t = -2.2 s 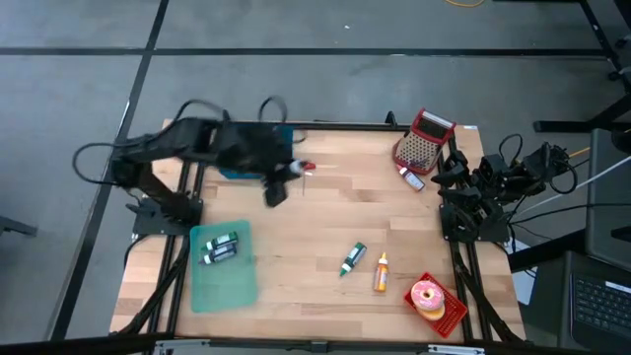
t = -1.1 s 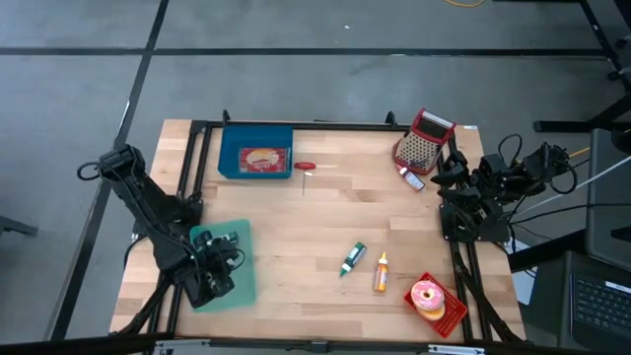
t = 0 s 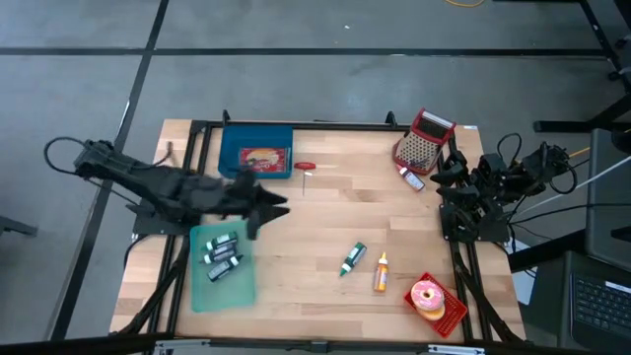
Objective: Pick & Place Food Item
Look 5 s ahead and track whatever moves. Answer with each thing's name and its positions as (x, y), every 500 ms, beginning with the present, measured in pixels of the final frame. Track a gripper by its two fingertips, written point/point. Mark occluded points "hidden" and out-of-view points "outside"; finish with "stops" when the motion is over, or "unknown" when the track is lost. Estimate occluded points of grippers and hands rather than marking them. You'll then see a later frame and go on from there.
green glue bottle: (353, 258) (353, 258) (353, 258) (353, 258) (353, 258) (353, 258) hidden hidden hidden (337, 235) (290, 266)
robot's left gripper: (287, 201)/(290, 210) (328, 214)/(330, 222) (335, 230)/(340, 237) (351, 232)/(358, 239) (346, 250)/(356, 257) (343, 260)/(354, 267) (340, 267)/(350, 274) (342, 265)/(347, 269) (355, 252)/(360, 255) (332, 236)/(338, 241) (267, 272)/(272, 278)
robot's right gripper: (437, 190)/(430, 178) (442, 186)/(434, 175) (445, 175)/(437, 166) (442, 170)/(436, 161) (440, 173)/(434, 164) (438, 175)/(433, 166) (439, 176)/(433, 167) (439, 176)/(433, 167) (438, 175)/(433, 166) (438, 174)/(432, 165) (436, 168)/(432, 160)

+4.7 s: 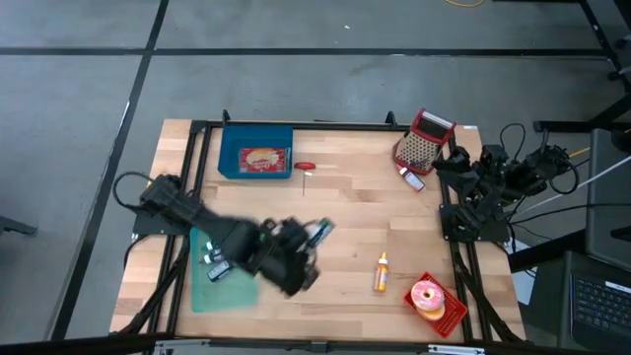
green glue bottle: (318, 236) (271, 286) (245, 293) (231, 285) stops
robot's left gripper: (304, 247)/(309, 253) (259, 293)/(264, 300) (227, 308)/(232, 314) (217, 297)/(221, 303) (212, 283)/(217, 290) (239, 269)/(244, 274) (299, 219)/(303, 226) (320, 192)/(326, 200) (317, 191)/(323, 199) (318, 193)/(323, 201) (317, 202)/(323, 209)
robot's right gripper: (437, 172)/(432, 163) (435, 165)/(432, 157) (434, 164)/(431, 156) (426, 168)/(424, 161) (425, 167)/(423, 161) (425, 165)/(422, 160) (418, 167)/(416, 161) (405, 184)/(406, 179) (417, 199)/(426, 193) (411, 202)/(419, 197) (410, 192)/(419, 187)

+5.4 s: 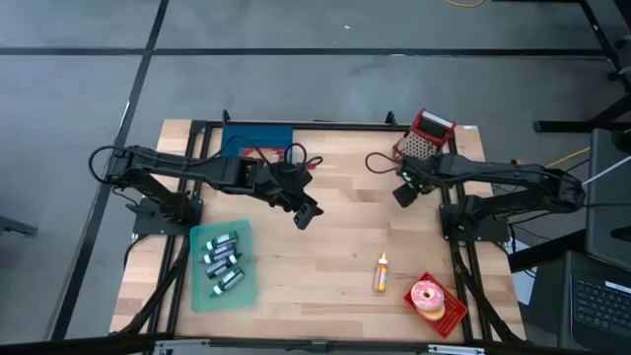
pink glue bottle: hidden hidden hidden hidden hidden (366, 186) (339, 182) (326, 179) (318, 177) (317, 167) (303, 172)
robot's left gripper: (317, 204)/(322, 211) (317, 206)/(322, 213) (317, 206)/(322, 213) (317, 206)/(322, 213) (317, 199)/(323, 206) (307, 176)/(314, 184) (300, 173)/(307, 181) (303, 159)/(312, 165) (310, 152)/(319, 158) (317, 157)/(324, 164) (317, 154)/(322, 158)
robot's right gripper: (407, 193)/(419, 185) (406, 183)/(419, 177) (406, 187)/(419, 180) (403, 191)/(413, 185) (400, 194)/(404, 192) (375, 198)/(379, 196) (334, 191)/(337, 189) (319, 190)/(320, 187) (314, 185)/(315, 182) (313, 175)/(314, 172) (313, 175)/(314, 172)

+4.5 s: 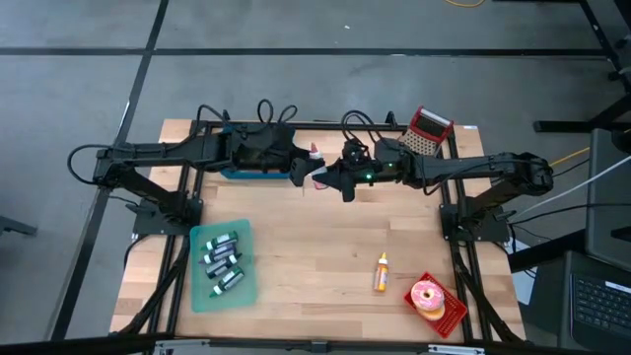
green glue bottle: (228, 282) (228, 282) (228, 282) (228, 282) (228, 283) (230, 286) (237, 295) stops
pink glue bottle: (317, 167) (303, 172) (290, 178) (266, 204) (237, 244) (216, 276) (228, 275) stops
robot's left gripper: (317, 157)/(324, 164) (317, 154)/(322, 158) (305, 161)/(309, 166) (249, 213)/(252, 221) (223, 262)/(227, 269) (222, 265)/(225, 272) (230, 262)/(238, 276) (284, 220)/(290, 228) (287, 177)/(287, 189) (292, 189)/(291, 203) (292, 194)/(291, 208)
robot's right gripper: (313, 175)/(314, 172) (313, 175)/(314, 172) (318, 190)/(322, 182) (329, 195)/(336, 187) (328, 194)/(336, 185) (328, 193)/(336, 185) (328, 193)/(336, 185) (324, 193)/(330, 184) (349, 263)/(355, 255) (372, 265)/(387, 260) (374, 263)/(389, 262)

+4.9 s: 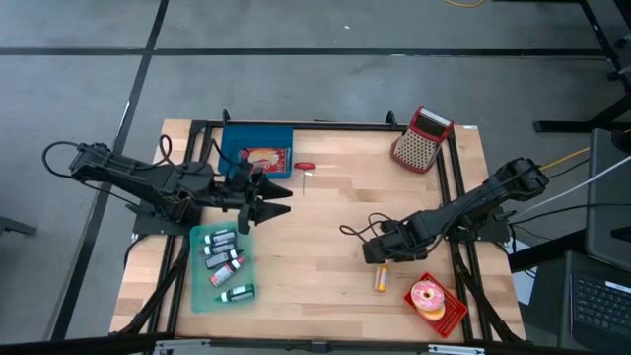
orange glue bottle: (382, 273) (383, 275) (380, 271) (360, 252) (337, 226) (322, 207) (308, 188) (305, 185) (304, 185) (279, 201) (238, 227)
robot's left gripper: (292, 194)/(291, 207) (292, 192)/(292, 205) (291, 187)/(292, 199) (291, 187)/(292, 199) (285, 194)/(290, 205) (286, 196)/(291, 202) (298, 190)/(305, 195) (314, 190)/(320, 196) (315, 189)/(316, 191) (293, 207)/(294, 210) (230, 245)/(230, 251)
robot's right gripper: (378, 261)/(394, 260) (379, 262)/(390, 262) (375, 256)/(377, 256) (361, 241)/(363, 241) (332, 204)/(334, 204) (311, 170)/(312, 170) (307, 162)/(307, 161) (306, 163)/(307, 162) (305, 163)/(307, 162) (305, 152)/(309, 151) (306, 153)/(309, 151)

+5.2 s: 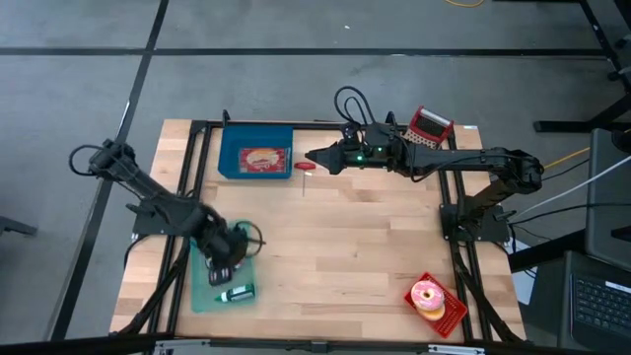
robot's left gripper: (227, 258)/(228, 263) (234, 280)/(236, 285) (222, 284)/(224, 289) (226, 280)/(228, 285) (227, 273)/(233, 285) (268, 234)/(269, 245) (255, 184)/(255, 197) (263, 215)/(258, 230) (250, 208)/(243, 224) (243, 212)/(237, 225) (243, 217)/(237, 227)
robot's right gripper: (306, 154)/(310, 152) (306, 159)/(310, 157) (305, 165)/(309, 163) (305, 165)/(309, 163) (305, 165)/(309, 162) (315, 162)/(310, 155) (360, 171)/(347, 163) (392, 197)/(374, 183) (417, 188)/(408, 173) (400, 204)/(394, 191) (407, 204)/(401, 193)

